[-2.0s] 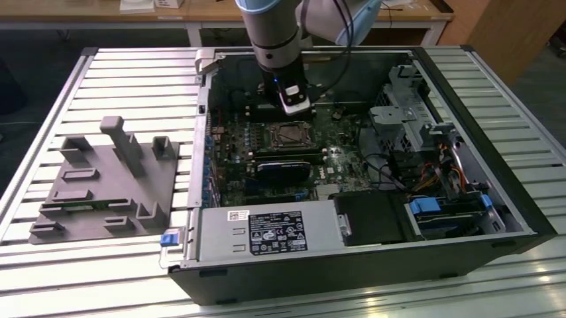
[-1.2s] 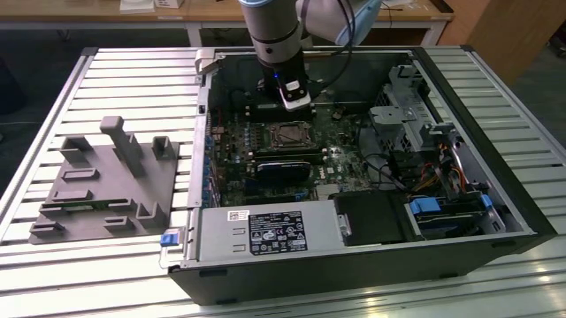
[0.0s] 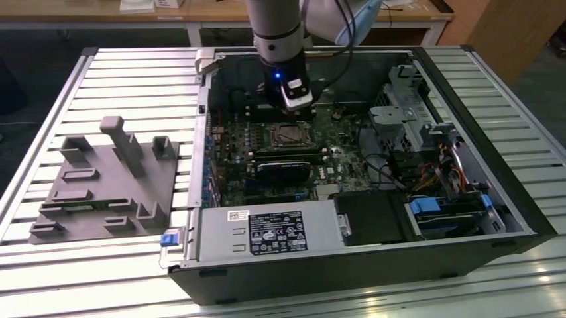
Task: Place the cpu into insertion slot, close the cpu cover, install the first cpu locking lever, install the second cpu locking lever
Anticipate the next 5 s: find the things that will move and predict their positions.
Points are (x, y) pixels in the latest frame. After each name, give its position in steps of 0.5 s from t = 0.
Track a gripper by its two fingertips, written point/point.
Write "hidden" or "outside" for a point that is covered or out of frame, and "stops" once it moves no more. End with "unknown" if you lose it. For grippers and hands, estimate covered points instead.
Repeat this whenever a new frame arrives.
gripper: (294, 123)/(294, 123) (294, 126)/(293, 126) (293, 128)/(293, 128) (293, 132)/(293, 132) (294, 135)/(293, 135) (294, 136)/(293, 136) (294, 135)/(293, 135) (294, 132)/(294, 132) stops

